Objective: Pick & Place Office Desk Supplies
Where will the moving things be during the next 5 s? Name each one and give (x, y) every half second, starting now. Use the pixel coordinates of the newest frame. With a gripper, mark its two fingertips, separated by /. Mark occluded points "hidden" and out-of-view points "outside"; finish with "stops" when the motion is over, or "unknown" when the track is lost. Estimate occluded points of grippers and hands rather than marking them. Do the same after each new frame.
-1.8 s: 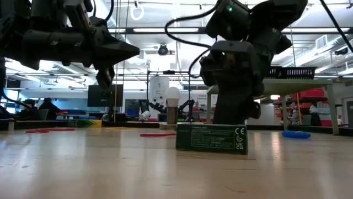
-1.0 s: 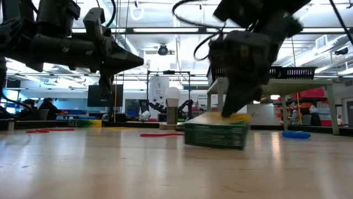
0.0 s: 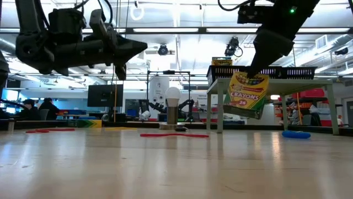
Crayola crayon box: (246, 95) (246, 102) (242, 108) (241, 112) (242, 112) (242, 112) (242, 112) (242, 112) (242, 112) (242, 112) (229, 65)
robot's left gripper: (147, 45)/(147, 45) (148, 65)/(148, 65) (148, 68)/(148, 68) (148, 71)/(148, 70) (148, 71)/(147, 71) (148, 71)/(148, 71) (147, 71)/(147, 70) (147, 72)/(147, 71) (148, 78)/(148, 77) stops
robot's right gripper: (250, 77)/(250, 77) (244, 86)/(244, 86) (240, 87)/(240, 87) (240, 96)/(240, 94) (242, 100)/(241, 93) (238, 98)/(238, 87) (232, 63)/(237, 59) (240, 55)/(241, 58) (249, 81)/(249, 88) (248, 98)/(248, 101) (240, 63)/(239, 66)

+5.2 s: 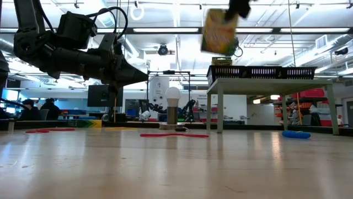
Crayola crayon box: (220, 32) (223, 48) (223, 58) (223, 61) (223, 64) (224, 68) stops
robot's right gripper: (227, 23)/(226, 27) (226, 36)/(226, 37) (225, 50)/(225, 51) (225, 55)/(224, 56) (225, 56)/(224, 57) (225, 57)/(225, 57) (224, 56)/(224, 56) (222, 55)/(222, 55) (220, 54)/(220, 54) (220, 54)/(220, 54) (221, 24)/(222, 25)

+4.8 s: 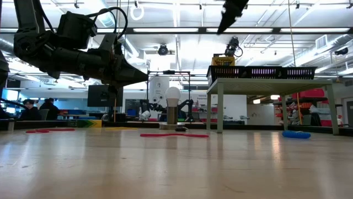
red rubber band: (174, 135) (174, 135) (174, 135) (174, 135) (178, 130) (185, 120) (225, 52) (261, 39) (261, 72) hidden hidden
robot's left gripper: (148, 78)/(148, 78) (135, 76)/(135, 76) (124, 82)/(124, 82) (124, 83)/(124, 82) (124, 84)/(124, 83) (125, 85)/(125, 85) (125, 85)/(125, 85) (125, 86)/(126, 85) (126, 86)/(126, 85) (135, 75)/(136, 74) (156, 79)/(156, 79)
robot's right gripper: (217, 36)/(218, 35) (211, 28)/(211, 28) (187, 93)/(189, 94) (180, 126)/(186, 127) (180, 133)/(183, 134) (192, 121)/(192, 121) (224, 39)/(224, 39) (262, 27)/(262, 27) (258, 69)/(259, 69) (250, 47)/(257, 48) (240, 33)/(240, 33)

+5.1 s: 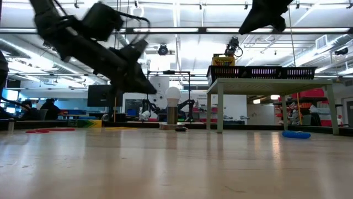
black key fob with ring: (181, 129) (181, 129) (180, 129) (181, 130) (181, 130) (181, 130) (181, 130) (180, 128) (183, 119) (207, 131) (214, 136)
robot's left gripper: (156, 91)/(156, 91) (170, 112)/(175, 109) (174, 129)/(184, 127) (178, 119)/(178, 119) (170, 119)/(170, 118) (169, 116)/(175, 113) (169, 130)/(178, 127) (166, 130)/(166, 130) (180, 116)/(180, 116) (196, 95)/(196, 95) (198, 94)/(198, 94)
robot's right gripper: (240, 33)/(240, 33) (244, 32)/(244, 32) (244, 32)/(244, 33) (245, 31)/(245, 32) (242, 57)/(243, 57) (237, 58)/(238, 58) (237, 58)/(237, 58) (237, 58)/(237, 58) (254, 81)/(255, 81) (220, 77)/(227, 88) (223, 116)/(235, 129)

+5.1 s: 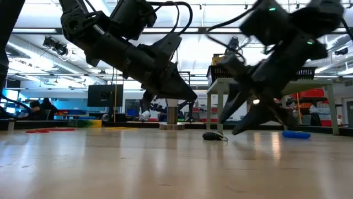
black key fob with ring: (214, 137) (222, 136) (236, 116) (270, 44) (286, 53) hidden hidden hidden hidden hidden hidden
robot's left gripper: (196, 97)/(196, 97) (180, 111)/(180, 111) (164, 100)/(164, 100) (156, 98)/(156, 98) (157, 95)/(157, 95) (158, 97)/(158, 97) (139, 92)/(139, 92) (106, 95)/(106, 95) (56, 117)/(62, 116) (56, 125)/(67, 125) (74, 120)/(83, 117)
robot's right gripper: (221, 122)/(234, 133) (214, 135)/(224, 139) (224, 119)/(224, 120) (270, 37)/(270, 37) (282, 57)/(282, 56) (282, 67)/(289, 64) (278, 37)/(279, 37) (253, 22)/(254, 23) (247, 22)/(247, 23) (246, 21)/(246, 21) (244, 19)/(244, 19)

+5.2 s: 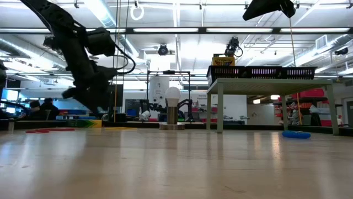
yellow rubber band: (121, 128) (121, 128) (121, 128) (129, 112) (159, 68) (172, 37) (174, 26) (172, 23) (173, 23) (196, 28) (256, 34)
robot's left gripper: (96, 114)/(105, 110) (116, 120)/(124, 119) (114, 129)/(116, 129) (128, 100)/(128, 100) (158, 53)/(158, 53) (170, 18)/(170, 18) (172, 7)/(172, 7) (172, 4)/(172, 3) (171, 4)/(171, 3) (164, 19)/(165, 8) (160, 17)/(161, 11)
robot's right gripper: (244, 19)/(244, 19) (243, 18)/(243, 18) (243, 17)/(243, 18) (240, 10)/(240, 11) (217, 14)/(219, 17) (174, 8)/(184, 23) (168, 18)/(178, 31) (174, 23)/(180, 28) (176, 20)/(176, 20) (198, 8)/(198, 8) (252, 16)/(252, 16)

